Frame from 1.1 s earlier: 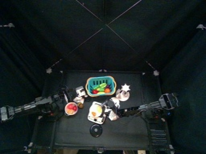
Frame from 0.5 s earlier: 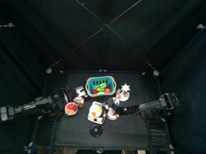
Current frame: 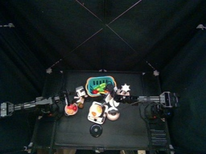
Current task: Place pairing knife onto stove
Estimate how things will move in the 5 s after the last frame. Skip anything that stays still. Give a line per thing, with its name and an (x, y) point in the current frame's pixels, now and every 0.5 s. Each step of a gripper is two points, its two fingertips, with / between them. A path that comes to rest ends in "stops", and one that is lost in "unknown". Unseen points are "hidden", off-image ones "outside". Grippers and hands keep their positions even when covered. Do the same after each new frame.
small pot with toy food: (71, 109) (71, 109) (71, 109) (71, 109) (71, 109) (75, 110) (78, 115) (81, 120) (81, 124) stops
robot's left gripper: (78, 93)/(80, 99) (74, 98)/(76, 105) (73, 99)/(75, 105) (73, 100)/(75, 107) (72, 100)/(74, 106) (73, 104)/(75, 106) (79, 108)/(79, 111) (82, 114)/(82, 117) (81, 116)/(82, 120) (83, 111)/(83, 118) (84, 105)/(84, 112)
robot's right gripper: (100, 94)/(104, 89) (99, 95)/(102, 90) (101, 92)/(105, 86) (102, 90)/(105, 85) (102, 92)/(105, 86) (103, 94)/(105, 88) (104, 94)/(106, 89) (105, 95)/(107, 89) (105, 95)/(108, 89) (105, 96)/(108, 90) (106, 97)/(109, 91)

